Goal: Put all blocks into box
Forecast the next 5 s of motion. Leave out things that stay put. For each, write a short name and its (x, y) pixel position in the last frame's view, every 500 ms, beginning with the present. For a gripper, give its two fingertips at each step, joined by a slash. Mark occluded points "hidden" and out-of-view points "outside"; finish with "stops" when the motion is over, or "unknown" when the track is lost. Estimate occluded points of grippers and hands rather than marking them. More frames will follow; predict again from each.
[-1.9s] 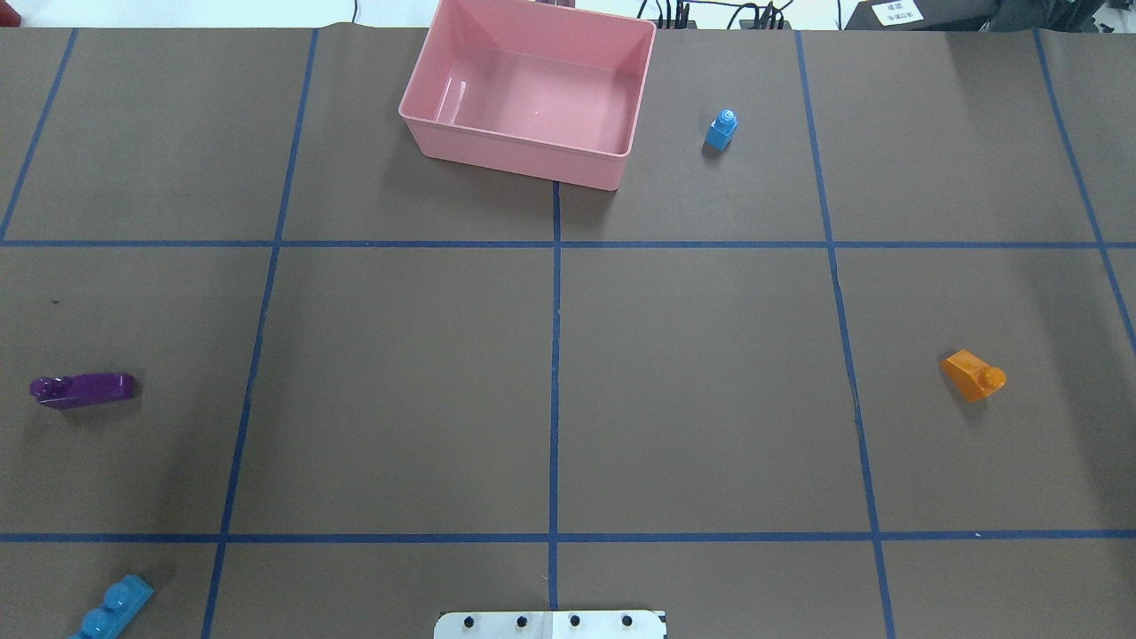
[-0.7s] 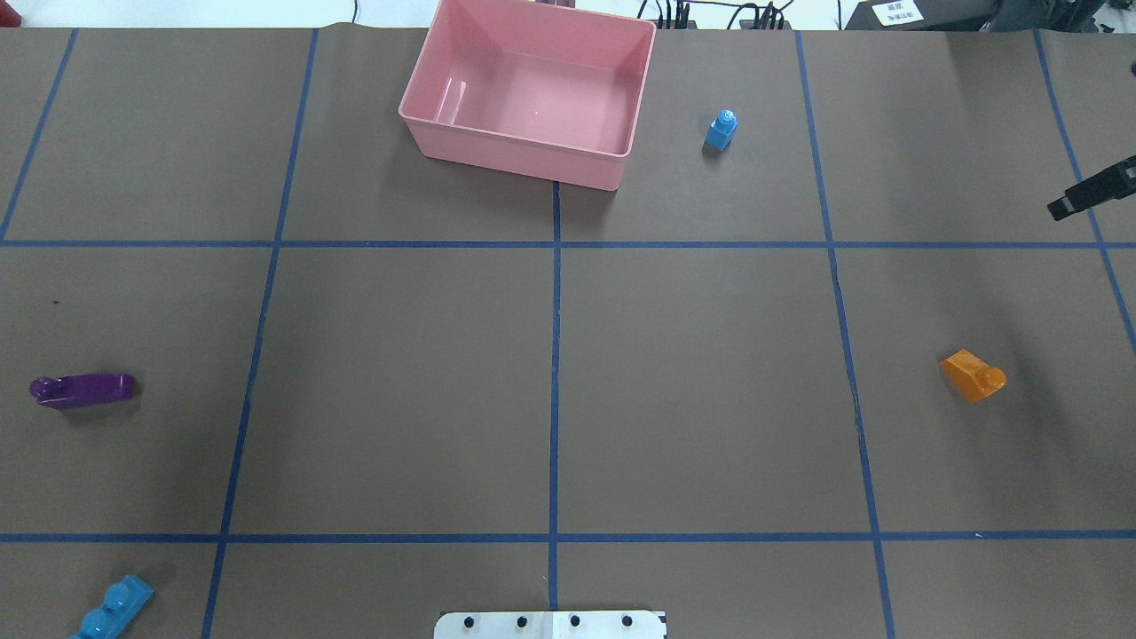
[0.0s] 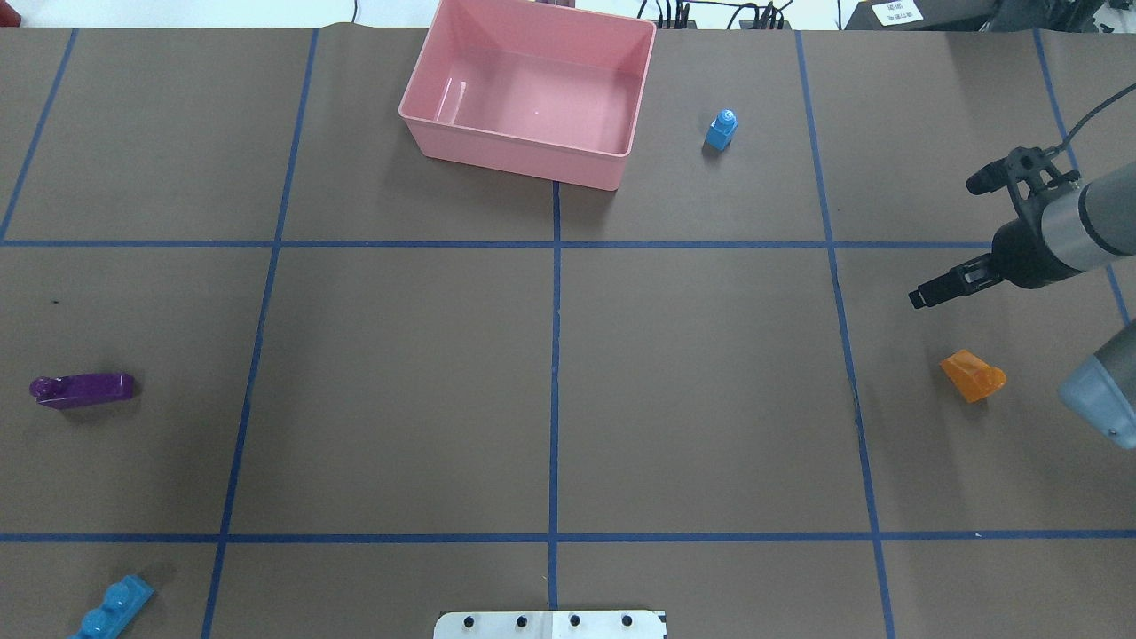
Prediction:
orange block: (973, 375) (973, 375) (973, 375) (971, 375) (970, 376) (969, 375) (972, 356) (958, 314) (928, 243) (900, 181) (884, 153)
robot's left gripper: outside outside outside outside outside outside outside outside outside (4, 353)/(9, 413) (49, 367)/(56, 424)
robot's right gripper: (913, 303)/(965, 281) (930, 377)/(981, 354) (948, 372)/(1001, 354) (950, 374)/(1004, 356) (939, 395)/(993, 372) (952, 387)/(982, 375) (960, 368)/(980, 361) (944, 321)/(964, 315) (915, 248)/(938, 245) (882, 183)/(906, 185) (864, 152)/(888, 156)

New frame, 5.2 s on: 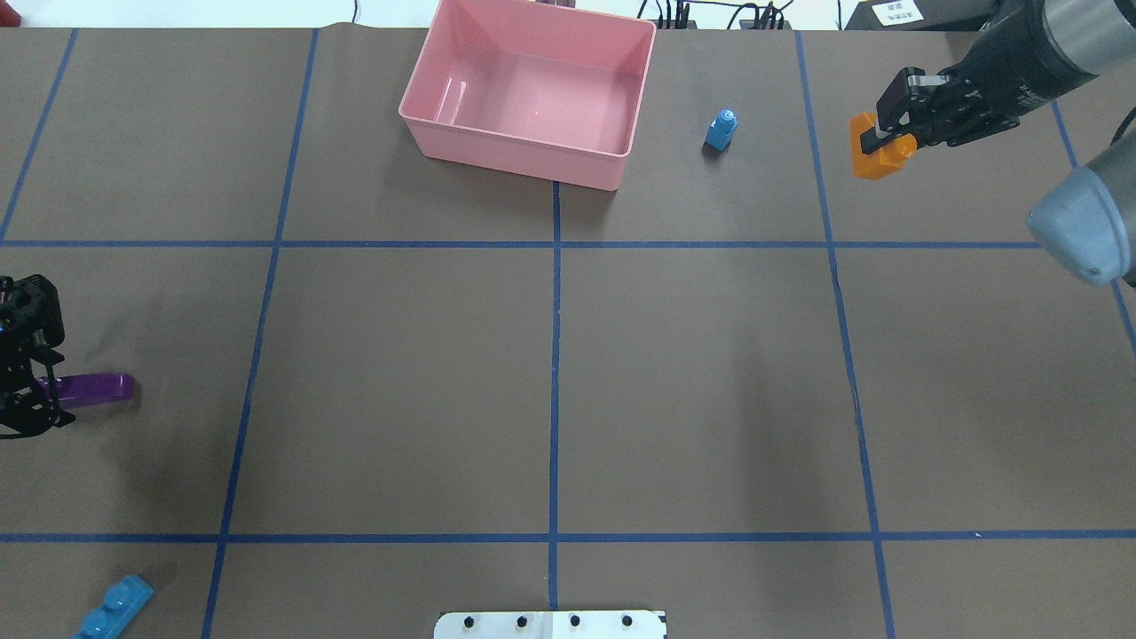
orange block: (880, 146) (871, 139) (827, 103) (707, 73) (611, 59) (590, 81) (576, 105) (570, 115) stops
purple block: (83, 389) (90, 387) (106, 380) (145, 370) (180, 330) (237, 248) (295, 163) (375, 84) (459, 24) (481, 59) (504, 94)
robot's left gripper: (61, 367)/(69, 423) (71, 378)/(81, 418) (89, 386)/(99, 403) (129, 380)/(141, 396) (166, 341)/(178, 355) (199, 283)/(215, 294) (270, 198)/(290, 200) (380, 82)/(403, 77) (467, 16)/(490, 9) (510, 39)/(534, 35) (502, 60)/(527, 56)
robot's right gripper: (862, 148)/(886, 153) (854, 142)/(878, 147) (808, 103)/(833, 109) (687, 67)/(713, 72) (592, 57)/(617, 58) (570, 58)/(599, 59) outside/(623, 8) outside (794, 55)/(863, 40) (781, 79)/(843, 65) (735, 87)/(794, 77)

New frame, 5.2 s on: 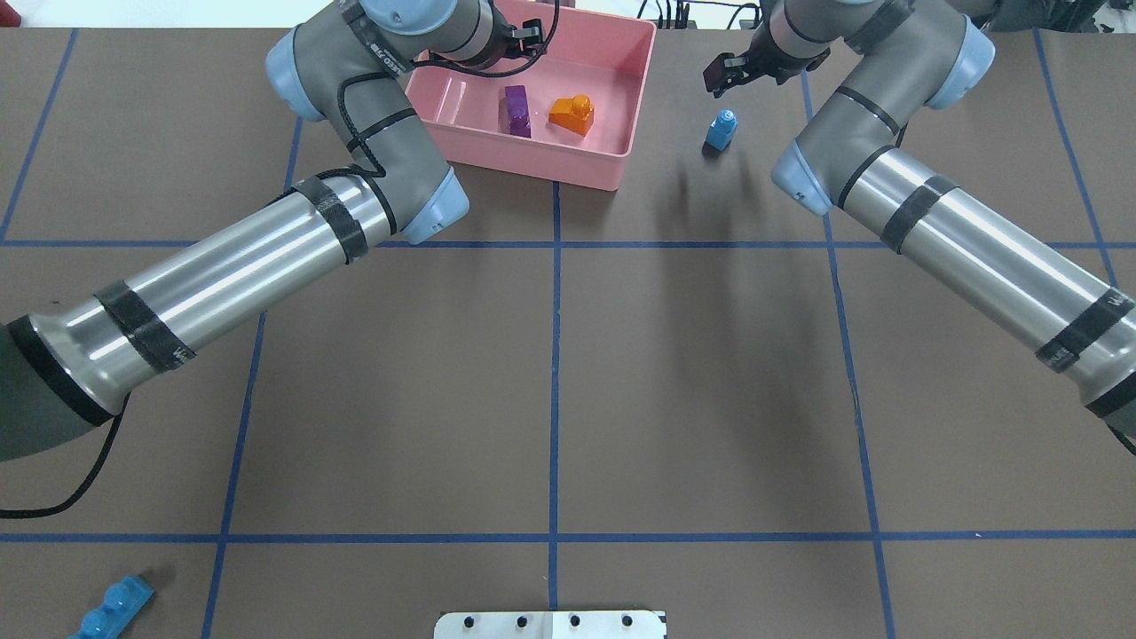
small blue block: (721, 130) (721, 130) (721, 130) (723, 130) (727, 131) (719, 87) (709, 39) (667, 11) (603, 25) (560, 82) (536, 121)
robot's left gripper: (490, 62)/(530, 56) (477, 62)/(539, 53) (478, 61)/(539, 52) (480, 60)/(542, 51) (481, 58)/(543, 48) (487, 52)/(550, 42) (465, 39)/(533, 33) (297, 102)/(367, 109) (130, 208)/(203, 227) (50, 281)/(124, 303) (39, 388)/(105, 421)
robot's right gripper: (716, 93)/(773, 80) (682, 112)/(736, 97) (693, 123)/(746, 107) (704, 130)/(741, 118) (709, 128)/(729, 122) (719, 78)/(740, 73) (693, 34)/(715, 32) outside (584, 7)/(607, 6) (541, 32)/(592, 29) (535, 9)/(601, 10)

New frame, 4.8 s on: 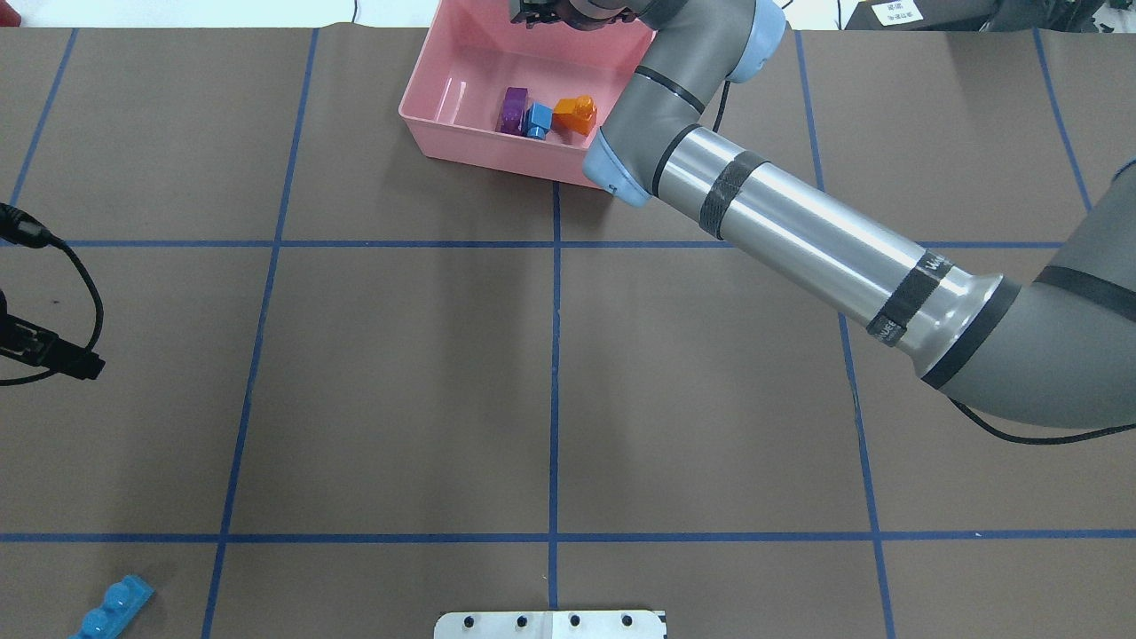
long blue block: (110, 612) (110, 612) (110, 612) (110, 612) (111, 613) (111, 614) (103, 614) (85, 613) (141, 506) (192, 365) (208, 266)
robot's left gripper: (28, 343)/(98, 372) (45, 462)/(106, 501) (38, 552)/(91, 599) (45, 610)/outside (58, 627)/outside (73, 614)/outside (90, 626)/outside (60, 635)/outside (141, 525)/(165, 538) (198, 347)/(223, 352) (206, 261)/(231, 265)
robot's right gripper: (531, 21)/(596, 20) outside (610, 1)/(677, 8) (674, 40)/(739, 47) (748, 57)/(812, 62) (818, 72)/(879, 73) (835, 67)/(896, 67) (883, 102)/(943, 100) (946, 173)/(1005, 170) (1055, 232)/(1116, 224) outside

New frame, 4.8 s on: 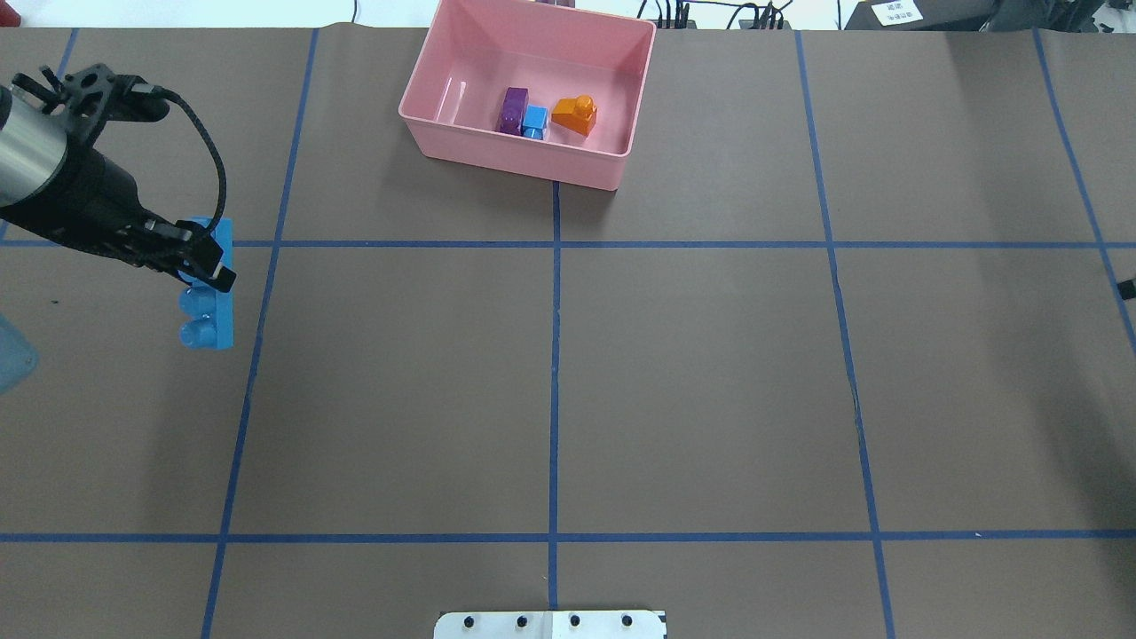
long blue block: (206, 282) (211, 244) (213, 238) (216, 229) (225, 209) (274, 141) (314, 90) (387, 39) (472, 29) (521, 90) (569, 131)
robot's left gripper: (205, 285)/(230, 289) (209, 243)/(234, 246) (210, 238)/(235, 241) (211, 232)/(236, 234) (221, 210)/(246, 212) (269, 141)/(294, 142) (309, 90)/(335, 91) (378, 32)/(404, 28) (464, 10)/(488, 6) (509, 45)/(536, 40) (487, 50)/(550, 36)
robot's right gripper: (1118, 288)/outside outside outside outside outside outside outside outside outside outside outside

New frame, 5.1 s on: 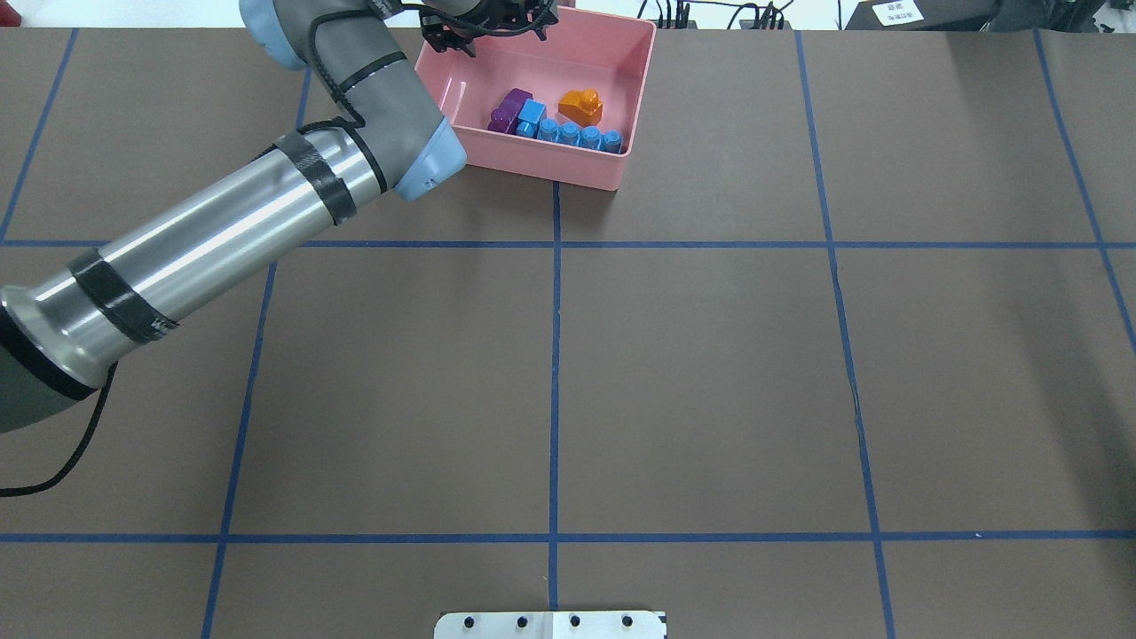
green block: hidden hidden (889, 85) (666, 79) (572, 85) (556, 109) (551, 135) stops
robot's left gripper: (473, 50)/(537, 34) (324, 50)/(386, 28) (167, 61)/(231, 45) (70, 73)/(137, 67) (21, 73)/(91, 73) outside/(28, 82) outside outside outside outside outside
robot's right gripper: outside (1123, 103)/outside (835, 70)/(860, 73) (630, 64)/(657, 66) (557, 71)/(582, 73) (537, 74)/(576, 79) (537, 41)/(606, 53) (685, 82)/(755, 77) (895, 136)/(961, 109) (1079, 181)/(1134, 151) outside

